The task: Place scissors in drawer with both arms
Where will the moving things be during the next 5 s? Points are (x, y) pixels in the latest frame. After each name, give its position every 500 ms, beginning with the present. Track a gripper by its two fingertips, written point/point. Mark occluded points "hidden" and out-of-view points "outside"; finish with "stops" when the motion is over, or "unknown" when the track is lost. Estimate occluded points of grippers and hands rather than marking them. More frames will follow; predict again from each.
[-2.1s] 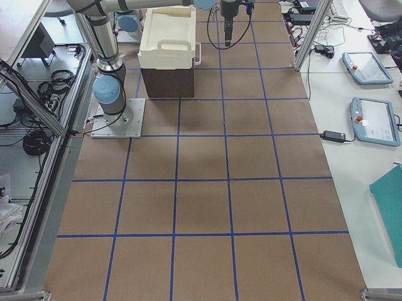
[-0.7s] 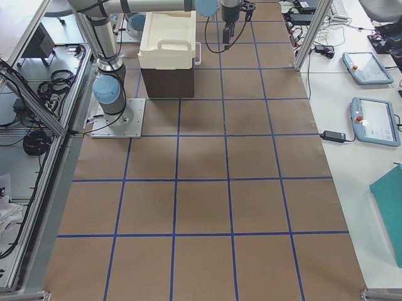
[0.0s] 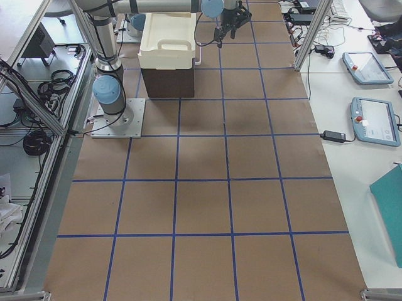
robot's left gripper: outside outside outside (219, 4)/(208, 2) (219, 9)/(207, 8) (219, 11)/(207, 10) (220, 13)/(208, 12) stops
robot's right gripper: (231, 40)/(219, 47) (229, 44)/(214, 48) (225, 50)/(210, 50) (221, 54)/(207, 51) (217, 56)/(202, 52) (214, 58)/(200, 52) (212, 59)/(199, 54) (212, 59)/(198, 54) (210, 61)/(197, 55) (210, 62)/(197, 57) (215, 61)/(202, 57)

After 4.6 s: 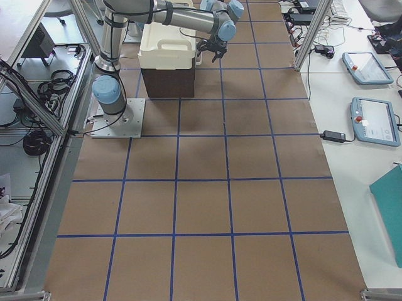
wooden drawer with white handle: (179, 57) (183, 57) (186, 56) (188, 56) (191, 56) (193, 56) (195, 56) (198, 57) (201, 57) (204, 57) (205, 57)
robot's left gripper: (217, 14)/(209, 14) (217, 12)/(210, 12) (216, 10)/(212, 10) (218, 7)/(214, 7) (218, 4)/(214, 4) (220, 2)/(215, 2) (222, 1)/(218, 2) (224, 0)/(220, 1) (222, 0)/(218, 1) outside outside
robot's right gripper: (211, 62)/(197, 57) (216, 60)/(202, 57) (219, 59)/(205, 56) (222, 59)/(208, 57) (225, 58)/(211, 57) (227, 57)/(213, 56) (230, 57)/(216, 57) (233, 57)/(219, 57) (235, 58)/(221, 58) (237, 59)/(223, 60) (239, 58)/(225, 59)

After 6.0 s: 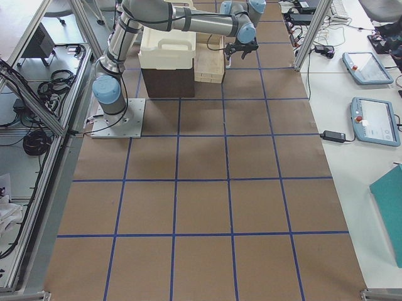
orange-handled scissors: hidden hidden hidden hidden hidden hidden hidden hidden (216, 34) (214, 38) (212, 43)
robot's left gripper: outside outside outside outside outside outside (219, 8)/(213, 9) (219, 25)/(213, 26) (217, 36)/(212, 36) (215, 42)/(210, 42) (213, 47)/(207, 47)
robot's right gripper: (241, 59)/(228, 60) (242, 60)/(229, 61) (244, 60)/(230, 61) (245, 56)/(231, 58) (244, 47)/(231, 50) (242, 45)/(232, 54) (238, 43)/(235, 53) (239, 42)/(238, 54) (238, 40)/(236, 53) (235, 40)/(235, 52) (234, 41)/(235, 53)

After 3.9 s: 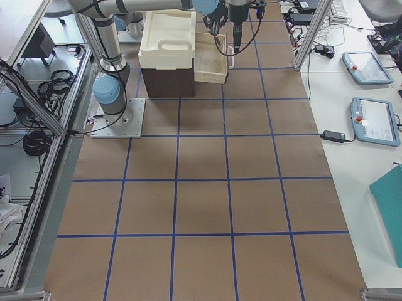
orange-handled scissors: (216, 33) (214, 37) (212, 42) (210, 47) (207, 51) (205, 54) (204, 57) stops
robot's left gripper: (218, 34)/(212, 34) (216, 41)/(210, 41) (213, 46)/(208, 46) (211, 49)/(206, 49) (208, 52)/(203, 52) (206, 54)/(201, 54) (208, 56)/(201, 56) (212, 58)/(197, 58) (215, 53)/(200, 53) (223, 38)/(208, 40) (223, 18)/(208, 20)

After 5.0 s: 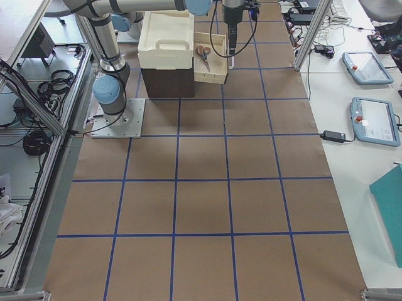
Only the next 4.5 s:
robot's left gripper: (223, 18)/(208, 20) outside outside outside outside outside stops
robot's right gripper: (232, 42)/(232, 54) (229, 35)/(230, 49) (225, 34)/(225, 48) (222, 34)/(222, 48) stops

